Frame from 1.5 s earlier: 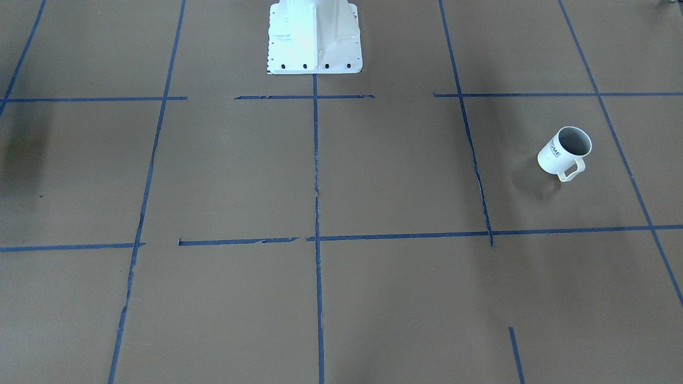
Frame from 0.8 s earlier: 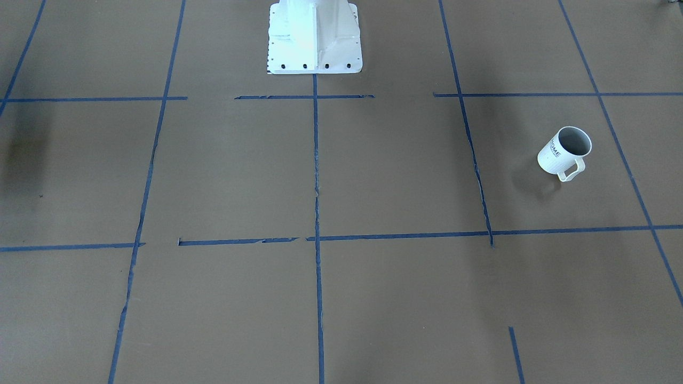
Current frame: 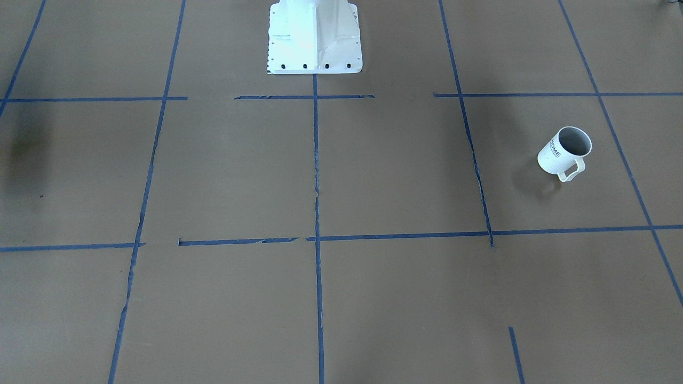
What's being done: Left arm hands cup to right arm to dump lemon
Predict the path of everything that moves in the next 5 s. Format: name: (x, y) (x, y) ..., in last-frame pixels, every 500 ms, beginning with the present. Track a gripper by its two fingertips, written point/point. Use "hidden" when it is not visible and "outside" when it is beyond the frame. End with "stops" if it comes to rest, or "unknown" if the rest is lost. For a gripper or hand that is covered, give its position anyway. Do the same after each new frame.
white mug: (565, 153) (565, 153) (565, 153) (565, 152) (565, 151) (555, 154) (525, 164) (495, 174) (458, 179) (416, 182) (375, 184)
robot's left gripper: outside (676, 139)/(637, 134) (619, 137)/(585, 135) (598, 138)/(567, 138) (583, 140)/(578, 140) (591, 146)/(589, 146) (577, 160)/(575, 160) (538, 165)/(536, 166) (463, 161)/(461, 162) (414, 167)/(412, 168) (374, 164)/(373, 166)
robot's right gripper: outside outside outside outside outside outside outside (20, 192)/outside (118, 186)/(76, 223) (228, 174)/(191, 207) (295, 150)/(260, 179)

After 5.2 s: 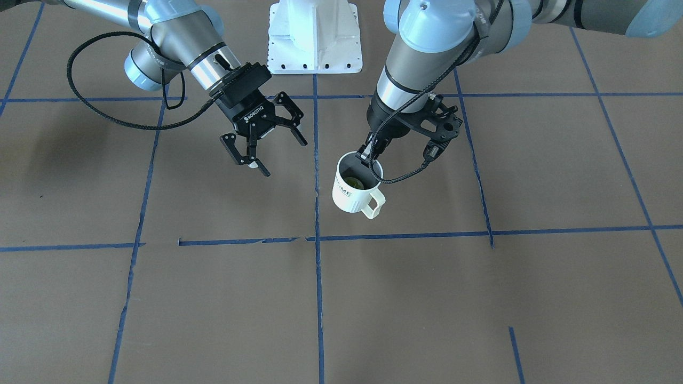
white mug: (357, 185) (336, 170) (324, 162) (318, 158) (311, 154) (307, 150) (306, 145) (304, 140) (306, 137) (295, 147) (257, 165)
yellow-green lemon: (353, 187) (333, 171) (321, 163) (315, 159) (308, 155) (304, 151) (302, 146) (301, 141) (303, 138) (291, 148) (256, 167)
robot's left gripper: (367, 163)/(366, 164) (347, 146)/(346, 148) (328, 139)/(327, 141) (321, 138)/(320, 140) (320, 135)/(319, 137) (317, 127)/(316, 128) (314, 122)/(313, 123) (313, 120)/(311, 122) (334, 105)/(316, 121) (401, 102)/(373, 126) (463, 126)/(428, 144)
robot's right gripper: (305, 145)/(271, 174) (311, 142)/(278, 170) (317, 138)/(285, 166) (318, 137)/(286, 165) (318, 138)/(286, 165) (318, 139)/(285, 166) (317, 139)/(285, 166) (322, 136)/(293, 160) (325, 133)/(296, 157) (322, 137)/(293, 161) (287, 165)/(254, 187)

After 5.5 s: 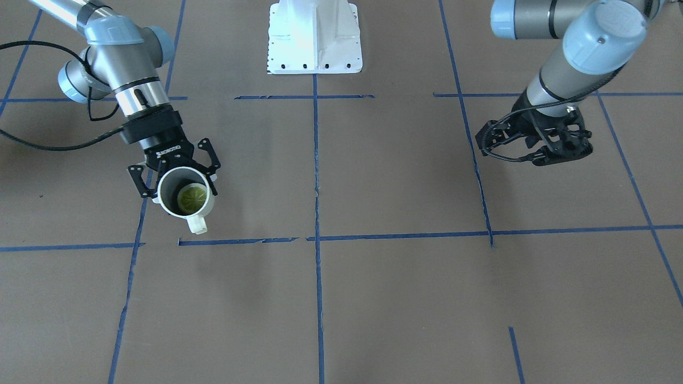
white mug: (185, 195) (88, 173) (27, 159) hidden hidden hidden hidden hidden hidden hidden hidden
robot's left gripper: (529, 144)/(487, 151) (566, 147)/(522, 149) (562, 146)/(519, 149) stops
robot's right gripper: (214, 196)/(175, 213) (117, 183)/(77, 198) (33, 155)/outside outside outside outside outside outside outside outside outside

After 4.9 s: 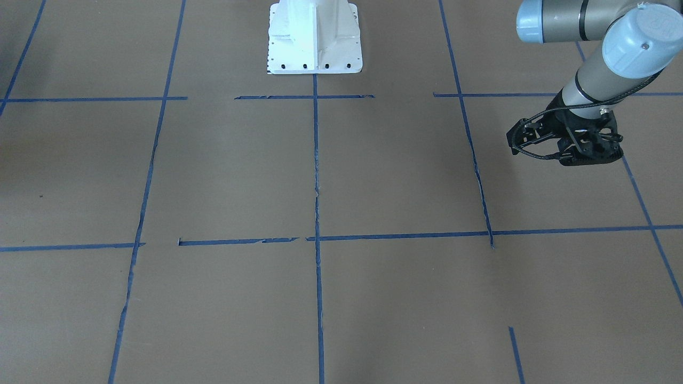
white mug: hidden hidden hidden hidden hidden hidden hidden (224, 224) (255, 207) (290, 187) (320, 171)
robot's left gripper: (559, 147)/(516, 150) (559, 146)/(516, 150) (559, 147)/(516, 150) (559, 146)/(516, 150) (555, 147)/(512, 149) (530, 148)/(486, 147) (495, 144)/(452, 141) (467, 138)/(422, 138) (427, 143)/(382, 148) (397, 158)/(354, 168) (380, 156)/(338, 164)
robot's right gripper: outside outside outside outside outside outside (98, 236)/(52, 255) (233, 228)/(195, 245) (301, 201)/(266, 214) (330, 180)/(296, 191) (337, 173)/(303, 184)

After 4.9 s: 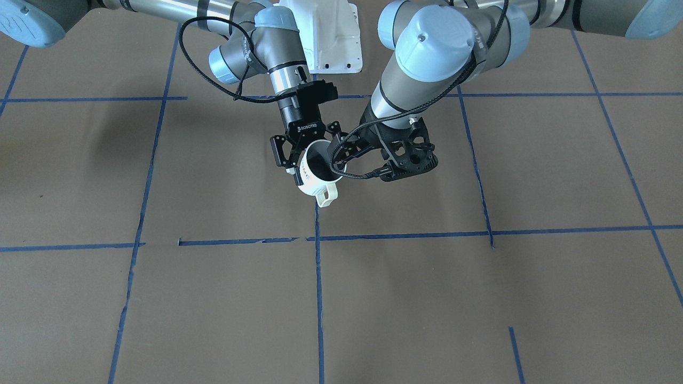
robot's left gripper: (381, 156)/(340, 165) (372, 155)/(334, 162) (363, 156)/(334, 160) (357, 153)/(330, 158) (350, 155)/(337, 157) stops

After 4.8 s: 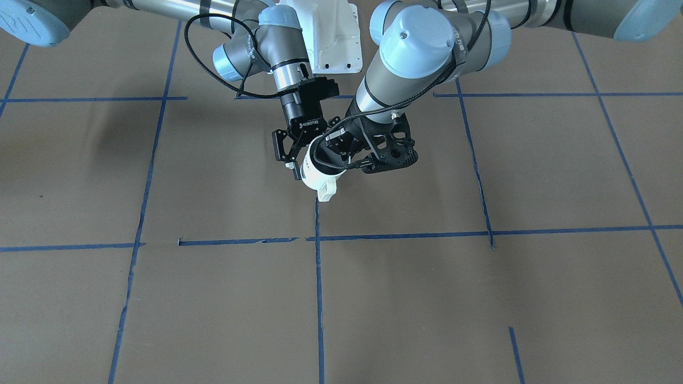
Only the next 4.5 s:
white mug: (324, 166) (325, 166) (326, 165) (331, 162) (388, 164) (465, 167) (529, 168) (553, 164) (563, 166) (563, 172)
robot's left gripper: (344, 157)/(343, 157) (344, 156)/(342, 157) (344, 155)/(342, 156) (350, 152)/(348, 152) (393, 154)/(391, 155) (491, 177)/(489, 178) (561, 149)/(559, 149) (583, 142)/(581, 142) (588, 162)/(585, 162) (612, 158)/(579, 158)
robot's right gripper: (339, 167)/(302, 178) (340, 167)/(302, 178) (339, 166)/(302, 177) (339, 166)/(302, 177) (339, 167)/(302, 178) (332, 181)/(294, 195) (276, 225)/(234, 241) (171, 246)/(123, 264) (66, 247)/(13, 270) (19, 236)/outside

